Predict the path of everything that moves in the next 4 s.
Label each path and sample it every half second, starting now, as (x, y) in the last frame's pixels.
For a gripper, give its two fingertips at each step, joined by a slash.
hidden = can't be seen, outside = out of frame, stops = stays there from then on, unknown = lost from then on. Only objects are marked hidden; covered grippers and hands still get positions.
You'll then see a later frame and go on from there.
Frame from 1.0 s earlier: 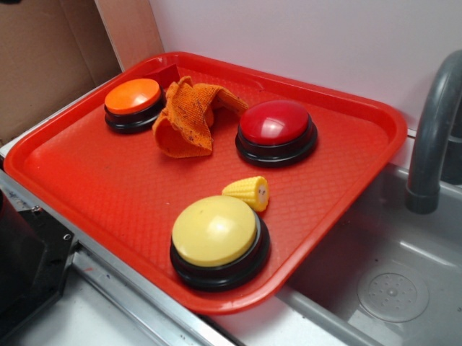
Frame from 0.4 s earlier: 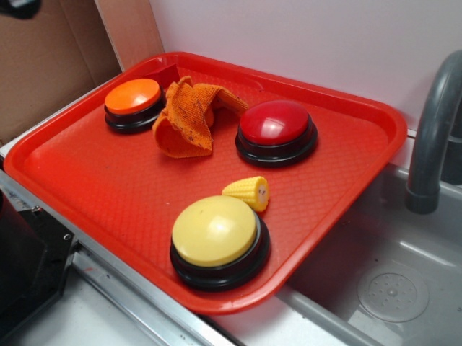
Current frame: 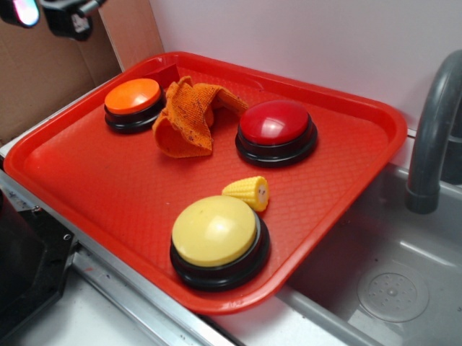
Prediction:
orange button with black base: (135, 106) (135, 106) (135, 106) (135, 107) (135, 107) (108, 130) stops
robot's right gripper: (31, 33)/(74, 44) (64, 65)/(106, 78) (93, 92)/(128, 104) (93, 91)/(128, 103) (134, 83)/(165, 94) (103, 61)/(136, 74) (71, 37)/(110, 48) (64, 35)/(103, 43) (62, 26)/(101, 33)

